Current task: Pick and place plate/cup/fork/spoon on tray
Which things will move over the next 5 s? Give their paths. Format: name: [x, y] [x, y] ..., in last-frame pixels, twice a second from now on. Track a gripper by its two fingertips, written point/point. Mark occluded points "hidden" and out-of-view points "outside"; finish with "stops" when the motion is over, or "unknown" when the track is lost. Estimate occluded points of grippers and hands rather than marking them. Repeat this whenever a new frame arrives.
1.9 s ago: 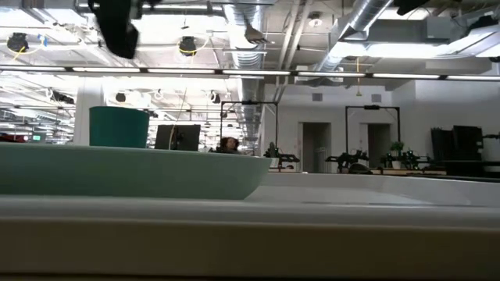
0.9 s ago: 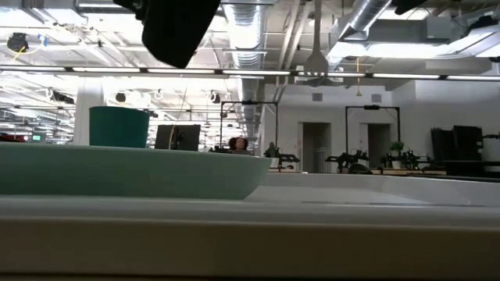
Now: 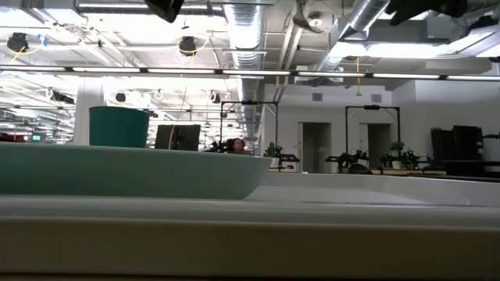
fork with orange handle: [303, 12] [294, 39] [284, 66] [307, 82] [319, 81] [312, 94] [327, 105] [335, 112] [341, 123] [324, 190] [324, 190]
robot's left gripper: outside [256, 42]/[256, 42] [289, 76]/[289, 76] [306, 101]/[306, 101] [314, 95]/[314, 95] [302, 109]/[302, 109] [326, 126]/[326, 126] [328, 129]/[329, 127] [329, 132]/[336, 117] [328, 139]/[341, 117] outside

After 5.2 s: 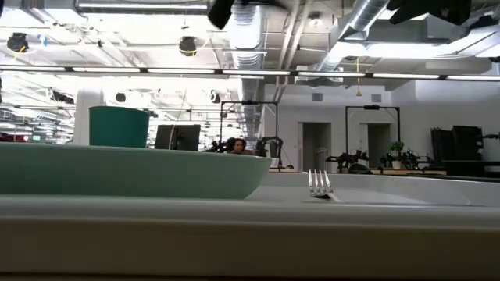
robot's left gripper: [294, 10]/outside [274, 94]/[293, 79] [304, 124]/[328, 117] [308, 145]/[333, 141] [303, 152]/[327, 148] [302, 181]/[327, 178] [306, 187]/[311, 186] [311, 185]/[312, 185] [315, 177]/[315, 177] [316, 158]/[316, 158] [289, 38]/[289, 38]
robot's right gripper: [390, 8]/[393, 22] [393, 16]/[398, 30] [392, 15]/[397, 29] [395, 12]/[400, 27] [397, 8]/[402, 23] [398, 8]/[402, 24] [401, 4]/[405, 20] [401, 4]/[405, 20] [403, 2]/[406, 19] outside/[420, 15] [397, 84]/[408, 92]

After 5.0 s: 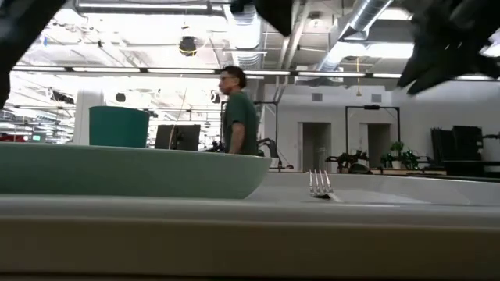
robot's left gripper: [289, 38]/[289, 38] outside [168, 11]/outside [164, 50]/[182, 37] [170, 50]/[189, 35] [199, 36]/[217, 15] [223, 60]/[238, 36] [227, 61]/[241, 36] [227, 62]/[241, 37] [226, 65]/[240, 41] [224, 66]/[239, 42]
robot's right gripper: [397, 84]/[408, 92] [335, 110]/[354, 119] [300, 162]/[320, 166] [305, 188]/[324, 189] [316, 190]/[317, 190] [305, 138]/[305, 138] [323, 121]/[327, 121] [338, 148]/[347, 148] [326, 174]/[334, 174] [332, 186]/[337, 185] [331, 183]/[332, 183]

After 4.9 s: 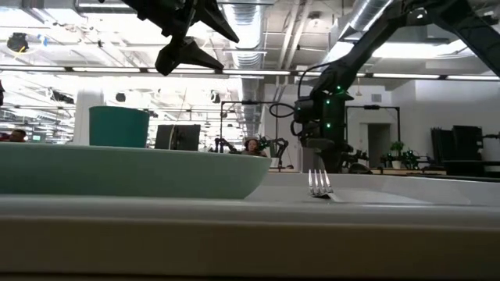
spoon with orange handle: hidden [323, 143] [314, 81] [313, 78] [304, 95] [304, 93] [303, 92] [299, 91] [297, 90] [295, 91] [286, 98]
robot's left gripper: [224, 67]/[239, 42] [224, 66]/[238, 43] [234, 48]/[249, 23] [249, 61]/[264, 35] [255, 71]/[270, 41] [247, 87]/[264, 59] [249, 83]/[261, 63] [253, 79]/[258, 71] [254, 77]/[255, 75] [250, 82]/[250, 82] [241, 98]/[241, 98]
robot's right gripper: [333, 185]/[333, 185] [321, 147]/[321, 147] [309, 83]/[310, 83] [306, 77]/[306, 77] [301, 95]/[301, 95] [300, 93]/[300, 93] [299, 92]/[299, 92] [293, 90]/[293, 90] [290, 91]/[290, 91] [288, 90]/[289, 91] [307, 95]/[308, 97]

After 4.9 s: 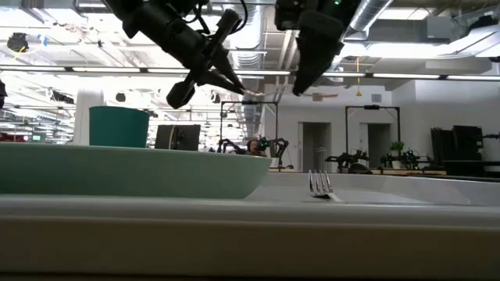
fork with orange handle: [324, 190] [324, 190] [324, 190] [324, 190] [324, 190] [324, 190] [324, 190] [327, 190] [330, 190] [334, 190] [337, 190]
spoon with orange handle: [290, 94] [271, 114] [311, 120] [351, 127] [377, 142] [394, 164] [404, 170] [416, 182] [408, 188] [396, 191] [388, 194]
light green plate: [125, 172] [125, 172] [125, 172] [125, 172] [125, 172] [125, 172] [125, 172] [129, 171] [133, 171] [138, 172] [141, 172]
robot's left gripper: [246, 92]/[246, 92] [232, 104]/[232, 104] [239, 67]/[239, 67] [299, 77]/[299, 77] [347, 112]/[347, 112] [349, 134]/[349, 134] [352, 135]/[352, 135] [337, 175]/[337, 175] [340, 169]/[340, 169] [356, 151]/[360, 150] [312, 71]/[318, 51]
robot's right gripper: [295, 93]/[298, 95] [355, 61]/[351, 71] outside/[431, 18] outside outside outside outside outside outside outside [481, 16]/[469, 43]

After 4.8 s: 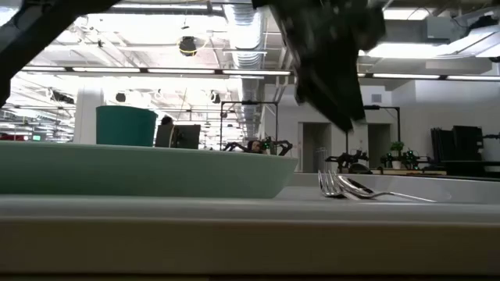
spoon with orange handle: [388, 194] [388, 194] [388, 194] [388, 194] [388, 194] [389, 194] [392, 195] [399, 195] [409, 195] [416, 184] [424, 174]
robot's left gripper: [352, 134]/[362, 127] outside outside outside outside outside outside outside outside outside outside
robot's right gripper: outside/[498, 2] [405, 119]/[401, 116] [354, 131]/[353, 140] [367, 148]/[357, 156] [352, 161]/[345, 173] [354, 177]/[346, 190] [358, 183]/[353, 190] [359, 186]/[358, 189] [357, 185]/[357, 186] [328, 122]/[328, 122] [382, 139]/[382, 139]

